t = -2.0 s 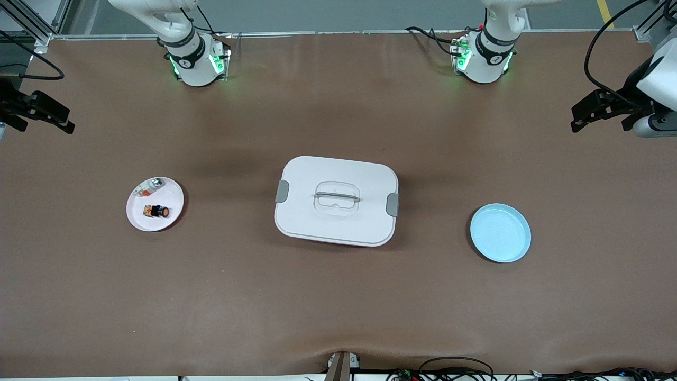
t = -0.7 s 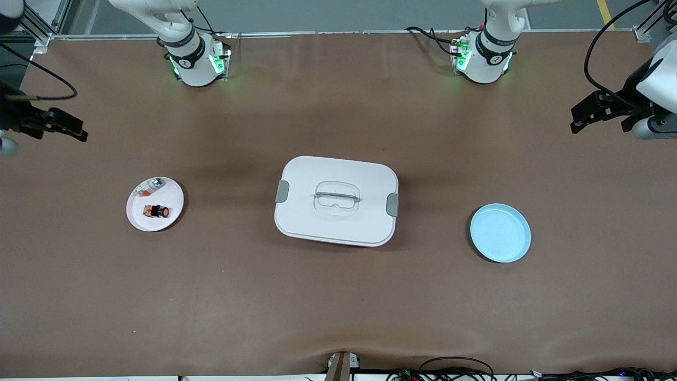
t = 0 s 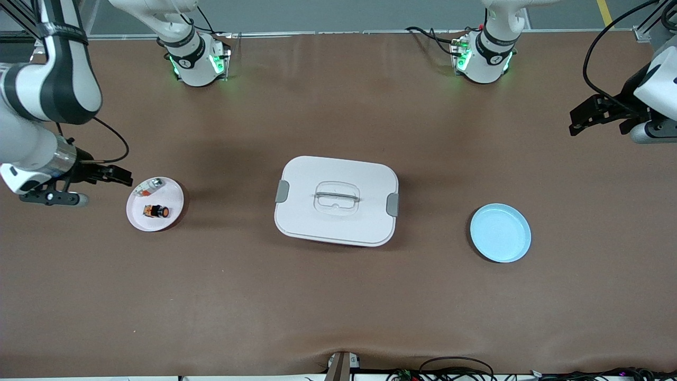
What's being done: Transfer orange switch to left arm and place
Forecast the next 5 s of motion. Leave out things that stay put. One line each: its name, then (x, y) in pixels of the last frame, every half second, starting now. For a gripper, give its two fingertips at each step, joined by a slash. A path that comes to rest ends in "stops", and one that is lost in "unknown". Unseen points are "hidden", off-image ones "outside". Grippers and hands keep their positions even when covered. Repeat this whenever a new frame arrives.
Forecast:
orange and black switch: (157, 212) (157, 212) (157, 212) (157, 212) (157, 212) (157, 212) (157, 212) (155, 211) (150, 202) (153, 181) (191, 161)
robot's left gripper: (573, 132)/(619, 131) (571, 134)/(616, 133) (570, 135)/(615, 134) (570, 135)/(615, 134) (569, 135)/(614, 134) (567, 137)/(612, 137) (561, 137)/(606, 137) (560, 138)/(605, 138) (563, 138)/(608, 138) stops
robot's right gripper: (95, 180)/(128, 182) (109, 194)/(139, 195) (124, 205)/(152, 206) (131, 210)/(158, 210) (137, 213)/(163, 213) (141, 212)/(167, 212) (144, 212)/(167, 211) (147, 213)/(166, 212) (137, 205)/(158, 204) (132, 179)/(156, 180) (174, 153)/(199, 162)

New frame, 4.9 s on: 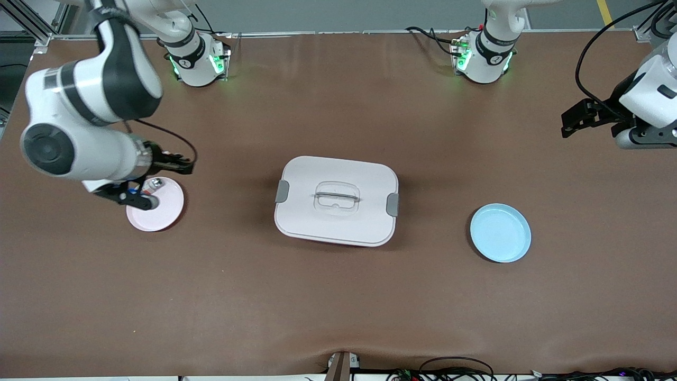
orange and black switch: (182, 164) (231, 149) (281, 133) (330, 118) (350, 117) (369, 117) (384, 117) (386, 119) (387, 121) (388, 121) (404, 128)
robot's left gripper: (564, 134)/(610, 134) (561, 133)/(607, 133) (505, 116)/(543, 122) (470, 101)/(498, 114) (419, 109)/(448, 122) (400, 111)/(430, 123) (386, 116)/(413, 127) (380, 119)/(402, 128) (378, 124)/(392, 129) (379, 125)/(389, 129) (391, 129)/(402, 132)
robot's right gripper: (161, 158)/(186, 165) (232, 129)/(255, 143) (283, 120)/(302, 138) (332, 114)/(346, 136) (370, 117)/(379, 143) (390, 116)/(398, 142) (390, 116)/(398, 142) (390, 117)/(398, 143) (390, 117)/(398, 143) (390, 118)/(398, 144) (397, 119)/(405, 146)

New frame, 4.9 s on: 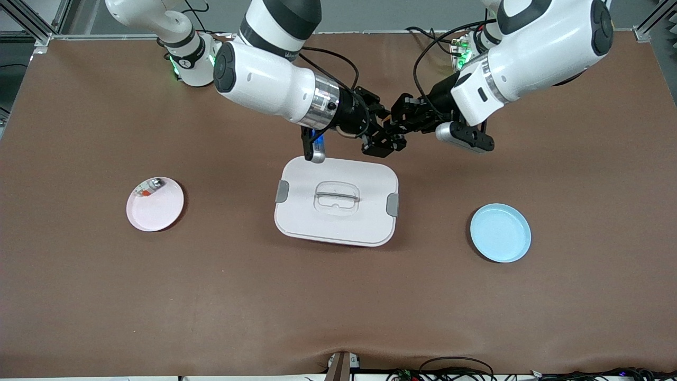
orange and black switch: (391, 123) (463, 154) (484, 171) (505, 188) (519, 205) (523, 222) (520, 227) (519, 228) (518, 228) (513, 230) (505, 235)
robot's left gripper: (385, 127)/(396, 131) (452, 149)/(464, 151) (483, 157)/(497, 158) (513, 178)/(527, 182) (517, 199)/(527, 206) (523, 216)/(531, 226) (520, 222)/(527, 232) (519, 222)/(526, 232) (519, 222)/(526, 232) (513, 224)/(520, 234) (507, 231)/(512, 241)
robot's right gripper: (396, 120)/(403, 146) (389, 116)/(399, 151) (351, 92)/(367, 125) (261, 91)/(285, 115) (193, 106)/(221, 120) (118, 135)/(147, 142) (75, 149)/(113, 151) (53, 132)/(95, 133) (41, 127)/(84, 129) (41, 131)/(83, 133) (40, 134)/(83, 136)

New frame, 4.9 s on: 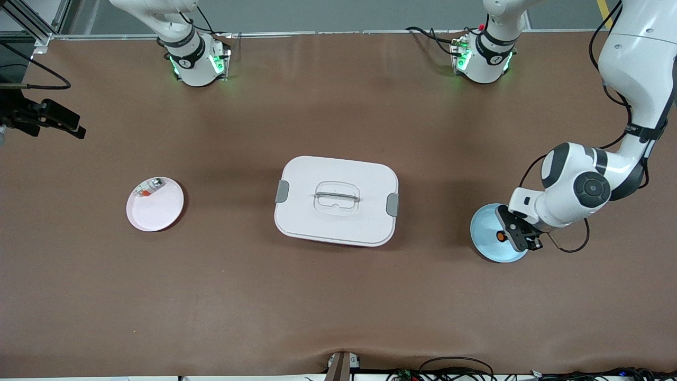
robot's left gripper: (508, 230)/(513, 240) (501, 236)/(504, 246) (499, 236)/(503, 246) (503, 235)/(506, 245) (507, 230)/(510, 240) (506, 228)/(509, 238) (504, 220)/(513, 245) (508, 226)/(524, 253) (509, 219)/(535, 244) (516, 212)/(553, 228) (533, 205)/(574, 207)
robot's right gripper: (40, 132)/(82, 135) (38, 136)/(80, 139) (36, 137)/(79, 140) (31, 139)/(74, 142) (24, 141)/(66, 147) stops

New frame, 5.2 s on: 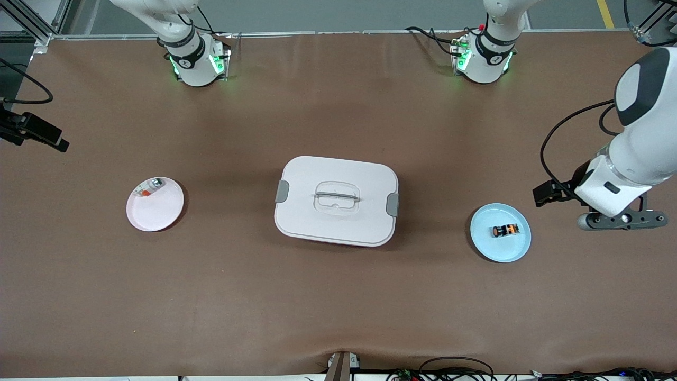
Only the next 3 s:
robot's left gripper: (539, 203)/(580, 202) (566, 202)/(608, 198) (585, 180)/(631, 174) (568, 145)/(613, 141) (557, 123)/(602, 119) (556, 117)/(602, 114) (558, 118)/(605, 116)

